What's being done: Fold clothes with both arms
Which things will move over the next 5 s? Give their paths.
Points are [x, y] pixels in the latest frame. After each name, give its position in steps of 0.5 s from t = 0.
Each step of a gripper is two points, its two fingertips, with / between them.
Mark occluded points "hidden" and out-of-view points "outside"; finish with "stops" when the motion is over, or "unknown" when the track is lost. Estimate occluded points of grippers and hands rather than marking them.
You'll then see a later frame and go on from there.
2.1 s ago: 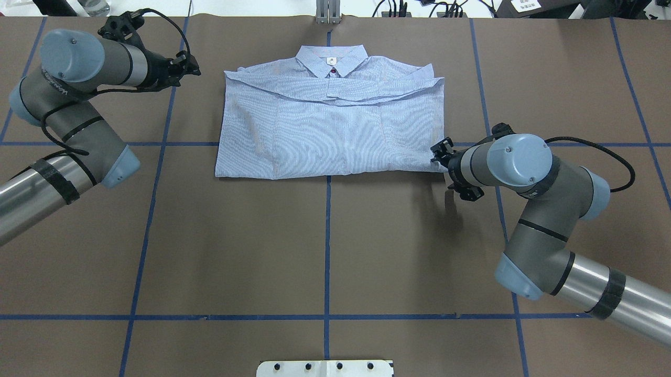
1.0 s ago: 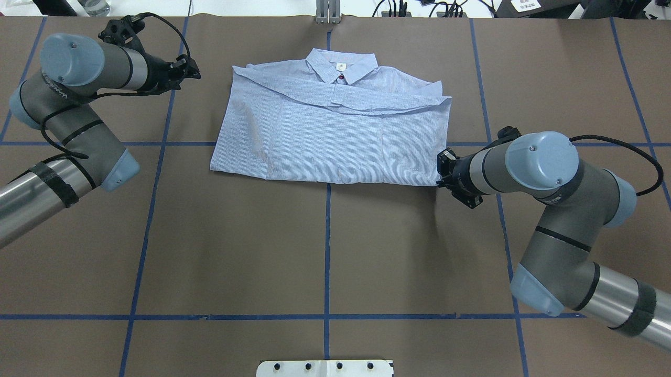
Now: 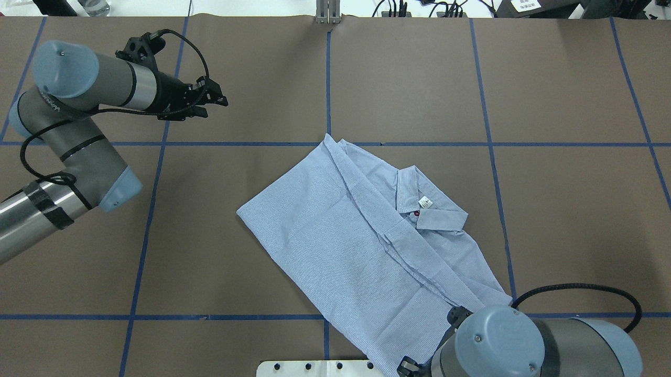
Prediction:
light blue striped shirt: [374, 259] [374, 259] [374, 259] [374, 259] [374, 259] [374, 258] [367, 250] [340, 220] [327, 196] stops
robot's left gripper: [207, 113]/[226, 103] [215, 158]/[233, 145] [223, 208]/[240, 194] [240, 229]/[256, 215] [244, 228]/[258, 217] [248, 222]/[252, 218] [243, 198]/[243, 198] [251, 124]/[251, 124] [264, 84]/[264, 84] [226, 67]/[243, 58] [184, 95]/[203, 84]
robot's right gripper: outside [411, 375]/outside [421, 254]/[452, 295] [423, 209]/[450, 247] [424, 207]/[451, 245] [426, 206]/[453, 244] [426, 204]/[453, 242] [425, 200]/[452, 238] [411, 186]/[437, 224] [375, 181]/[401, 218] [338, 235]/[376, 259]

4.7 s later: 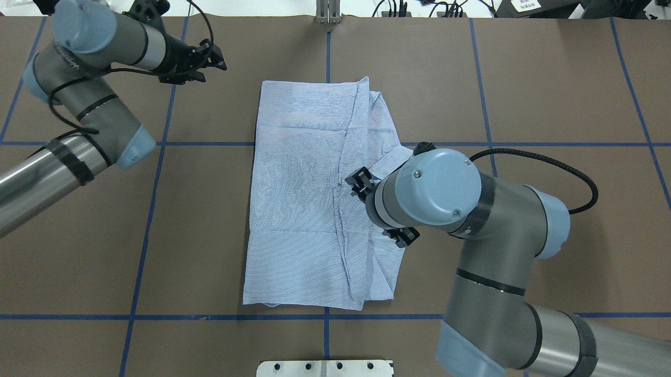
robot's left gripper: [206, 77]/[226, 67] [178, 100]/[198, 89] [174, 107]/[194, 95] stops
robot's right gripper: [358, 193]/[387, 228] [337, 260]/[381, 273] [346, 290]/[389, 282] [340, 291]/[379, 279] [351, 293]/[390, 280] [380, 297]/[419, 282] [404, 297]/[444, 280] [374, 275]/[415, 260] [351, 260]/[389, 246] [355, 257]/[392, 243] [357, 253]/[395, 240]

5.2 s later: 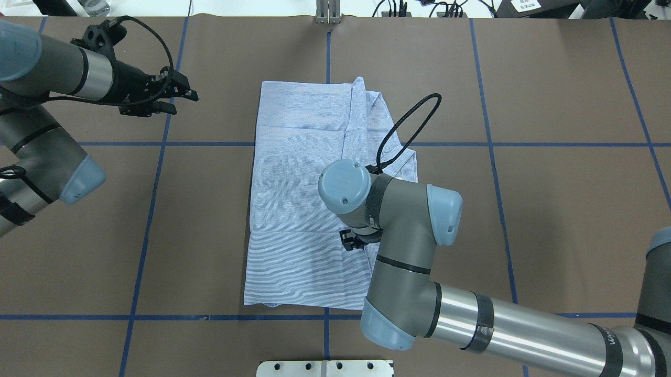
robot's right gripper: [365, 247]/[402, 235] [390, 234]/[428, 222] [411, 237]/[451, 225] [394, 240]/[437, 242] [366, 246]/[401, 271] [373, 250]/[393, 284] [375, 266]/[393, 300] [373, 277]/[391, 310] [376, 270]/[391, 297] [375, 274]/[389, 299] [379, 286]/[383, 293]

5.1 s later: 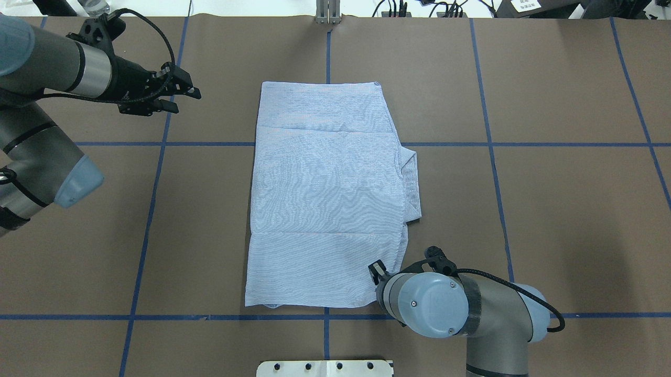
light blue striped shirt: [327, 195] [327, 195] [329, 196] [331, 197] [333, 198] [333, 199] [333, 200] [332, 201] [331, 192] [330, 181] [329, 170]
robot's left gripper: [178, 108]/[199, 96] [182, 109]/[202, 94] [213, 172]/[232, 154] [240, 254]/[258, 238] [247, 287]/[264, 273] [251, 300]/[266, 288] [258, 303]/[266, 297] [262, 304]/[262, 304] [265, 313]/[265, 313] [260, 253]/[260, 253] [263, 183]/[263, 183]
robot's right gripper: [380, 288]/[382, 292] [380, 288]/[381, 289] [386, 287]/[386, 289] [392, 288]/[393, 290] [392, 288]/[393, 290] [392, 289]/[393, 290] [391, 289]/[392, 291] [391, 289]/[392, 290] [399, 275]/[400, 276] [398, 214]/[399, 215] [380, 150]/[381, 151]

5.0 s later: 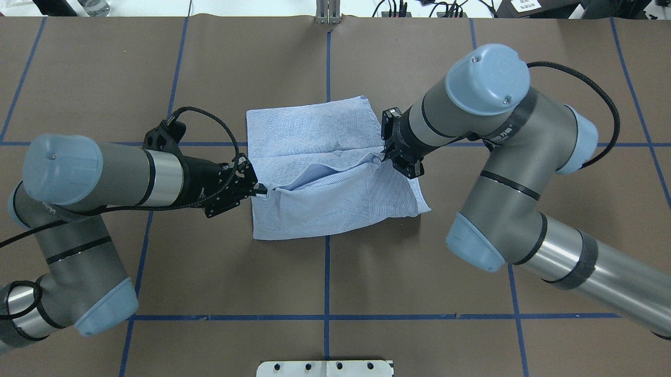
light blue striped shirt: [329, 172] [328, 158] [327, 143] [326, 129] stops
robot's left gripper: [263, 189]/[263, 189] [255, 140]/[256, 139] [249, 111]/[249, 110] [254, 96]/[254, 96] [240, 66]/[250, 55] [211, 56]/[230, 37] [156, 67]/[177, 56] [79, 75]/[101, 76] outside outside outside
robot's right gripper: [382, 155]/[383, 156] [365, 109]/[365, 111] [358, 91]/[359, 92] [359, 81]/[360, 82] [360, 43]/[370, 63] [366, 19]/[383, 52] [424, 37]/[450, 65] [517, 64]/[555, 81] [616, 107]/[658, 113] outside outside

